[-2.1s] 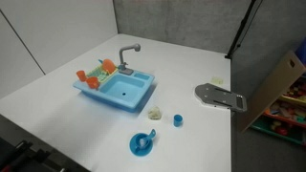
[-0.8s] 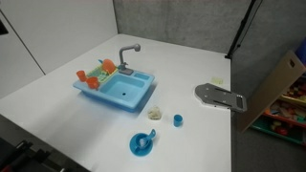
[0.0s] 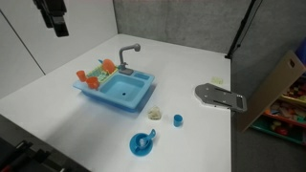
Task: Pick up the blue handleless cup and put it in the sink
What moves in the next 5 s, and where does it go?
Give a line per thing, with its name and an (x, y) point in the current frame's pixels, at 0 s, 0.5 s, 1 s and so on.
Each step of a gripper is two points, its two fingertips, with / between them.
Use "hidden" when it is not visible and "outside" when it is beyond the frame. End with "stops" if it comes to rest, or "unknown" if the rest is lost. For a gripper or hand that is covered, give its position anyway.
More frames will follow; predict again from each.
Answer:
gripper: (62, 37)/(53, 29) (102, 54)/(95, 42) (125, 75)/(121, 62) (134, 81)/(132, 67) (138, 81)/(136, 67) (156, 87)/(155, 72) (172, 100)/(173, 85) (181, 113)/(182, 98) (179, 116)/(180, 101) (177, 118)/(179, 103) (177, 122)/(179, 107)

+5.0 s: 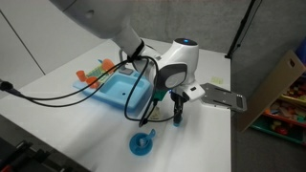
blue handleless cup: (178, 120) (178, 120) (177, 119) (177, 110) (171, 97) (151, 91) (135, 89) (125, 88) (122, 85) (119, 78) (118, 71)
gripper: (177, 122)/(179, 107) (178, 124)/(180, 110) (178, 123)/(179, 114) (180, 116)/(180, 110) (175, 96)/(174, 89) (155, 89)/(153, 83) (137, 92)/(134, 87) (128, 87)/(123, 83) (127, 86)/(121, 83) (123, 78)/(117, 75) (122, 69)/(116, 67)

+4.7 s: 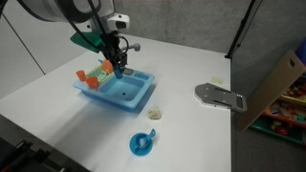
blue handleless cup: (118, 72) (119, 70) (122, 75) (124, 81) (126, 85) (127, 87) stops
gripper: (122, 72)/(116, 70) (123, 69)/(117, 67) (126, 75)/(120, 73) (128, 82)/(122, 79) (130, 85)/(125, 83) (131, 88)/(125, 85) (131, 88)/(126, 86) (132, 88)/(125, 85) (136, 86)/(124, 81) (137, 82)/(124, 77) (129, 76)/(116, 71)

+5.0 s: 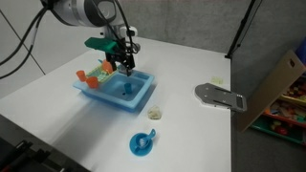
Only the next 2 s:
gripper: (129, 76)/(116, 71) (118, 68)/(103, 63) (107, 58)/(91, 54) (95, 45)/(76, 41) (75, 25)/(48, 22)

